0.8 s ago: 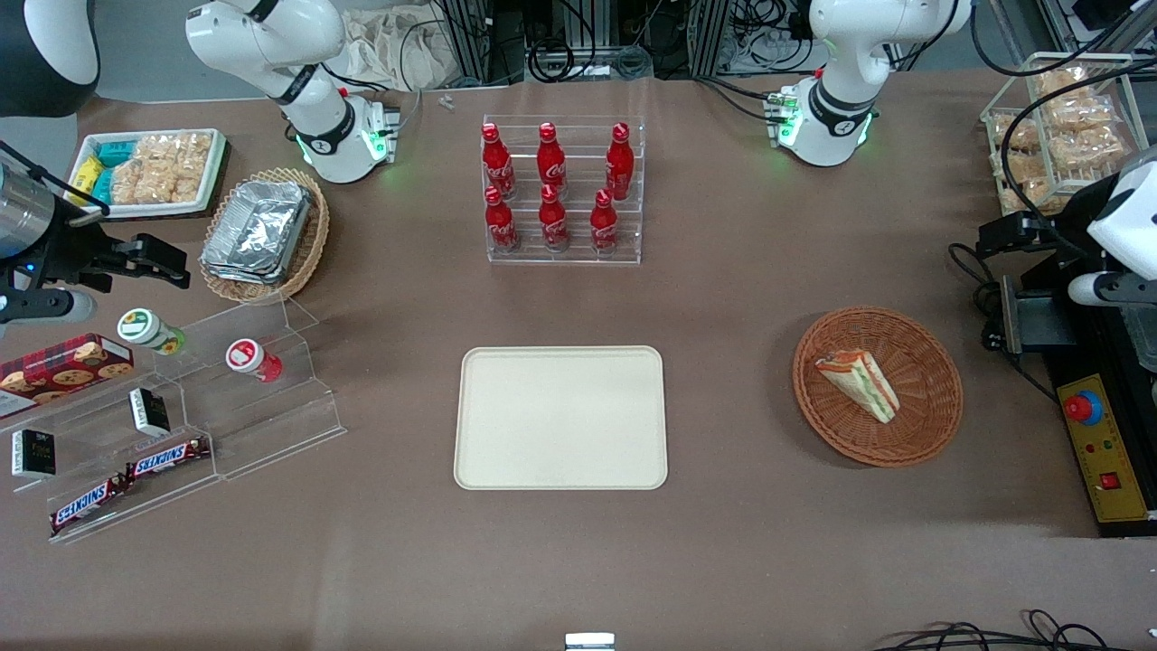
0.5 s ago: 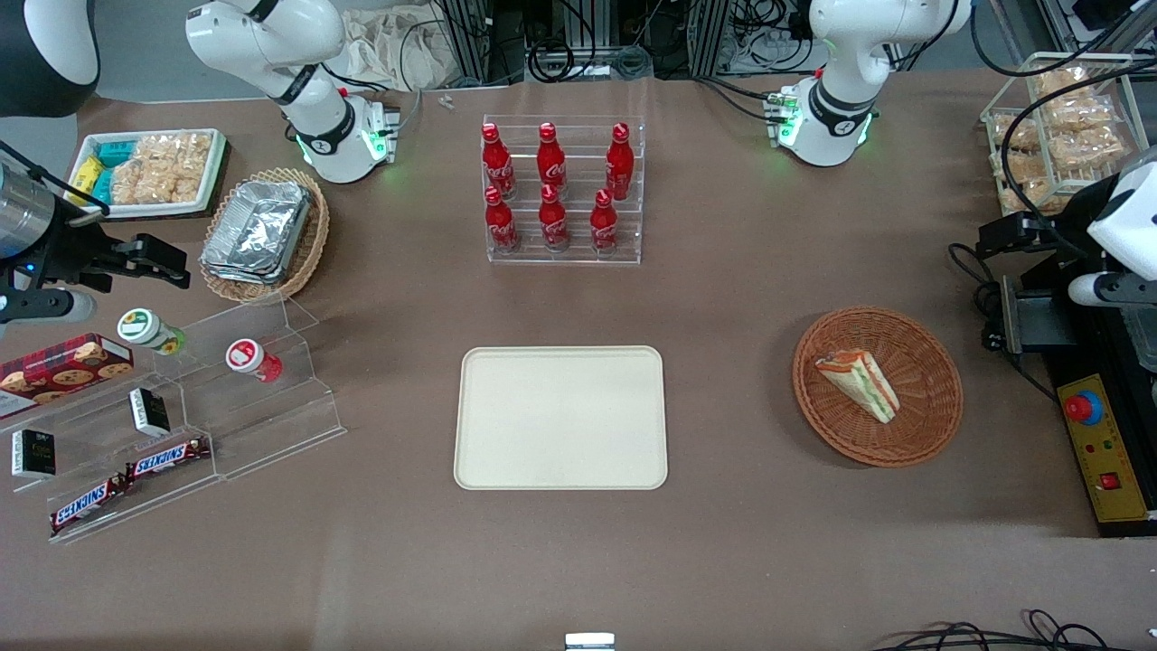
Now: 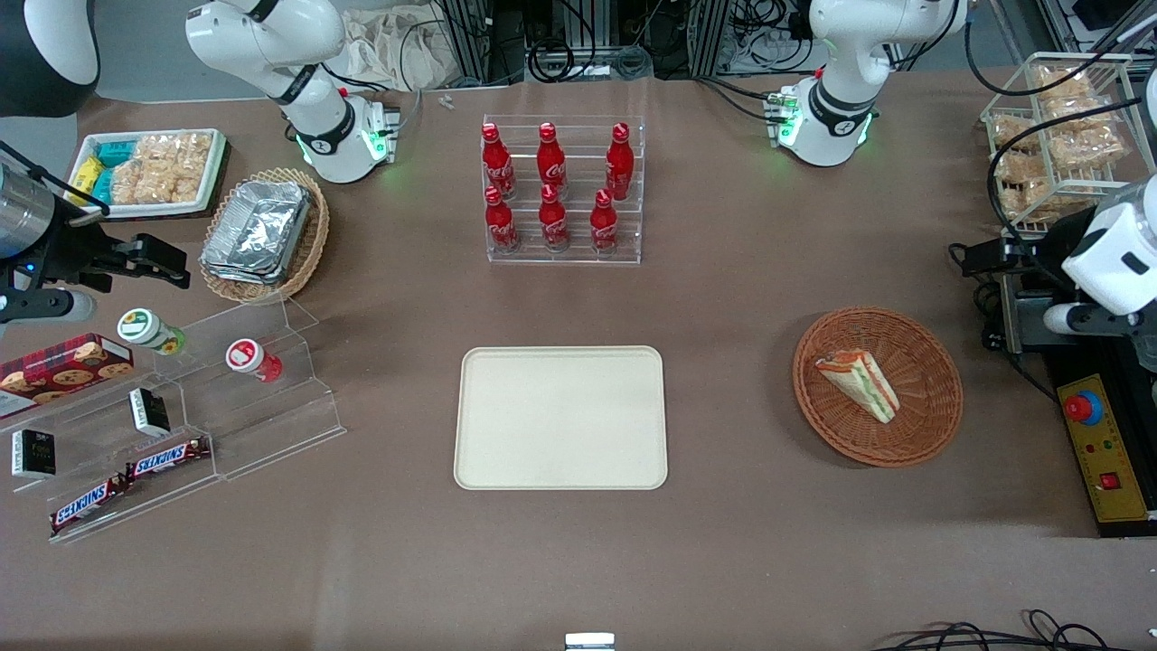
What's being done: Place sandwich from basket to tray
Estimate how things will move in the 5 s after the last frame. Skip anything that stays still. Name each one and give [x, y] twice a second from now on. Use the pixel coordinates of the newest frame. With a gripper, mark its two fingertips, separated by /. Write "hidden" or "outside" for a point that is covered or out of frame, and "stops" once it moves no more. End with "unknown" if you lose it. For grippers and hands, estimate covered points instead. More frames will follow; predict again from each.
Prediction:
wrapped triangular sandwich: [862, 382] [862, 382] [862, 382] [862, 382] [862, 382] [862, 382] [862, 382] [884, 359] [904, 340] hidden hidden
gripper: [965, 278]/[1033, 280] [958, 291]/[1026, 292] [940, 295]/[1005, 297] [914, 355]/[970, 343] [892, 398]/[926, 363] [875, 415]/[902, 378] [861, 400]/[884, 368] [886, 369]/[896, 357] [881, 347]/[888, 341] [709, 368]/[718, 365] [646, 402]/[655, 403]

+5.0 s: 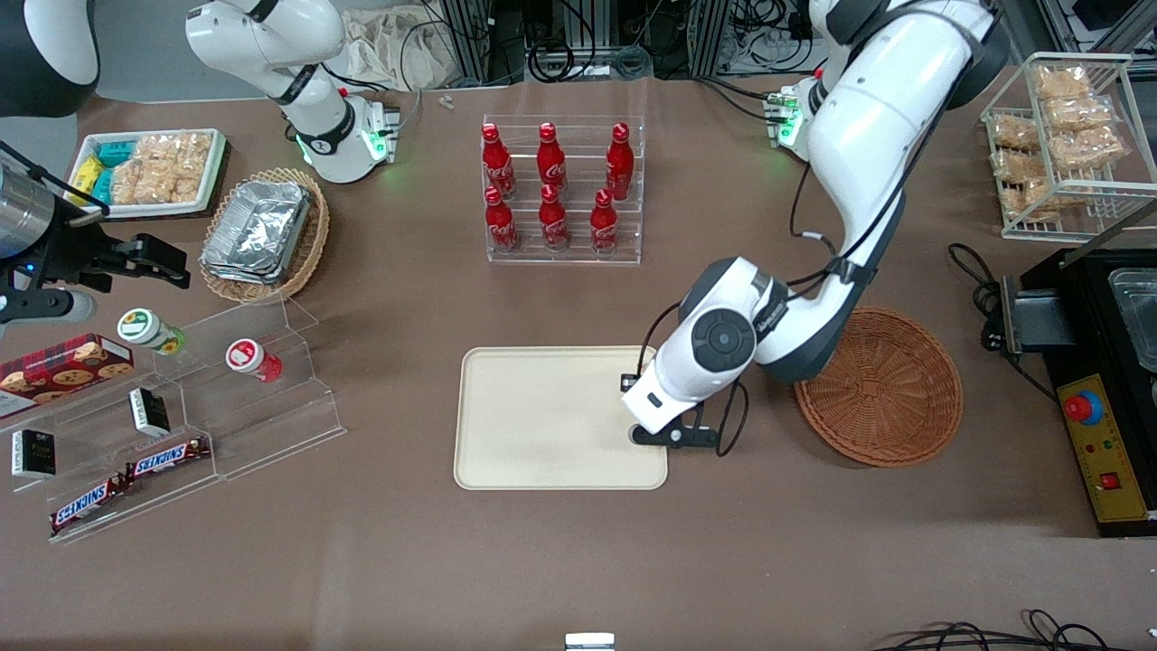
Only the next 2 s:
gripper: [647, 401]/[655, 402] [641, 406]/[651, 408] [634, 393]/[677, 400] [662, 383]/[718, 388] [760, 367]/[825, 366]

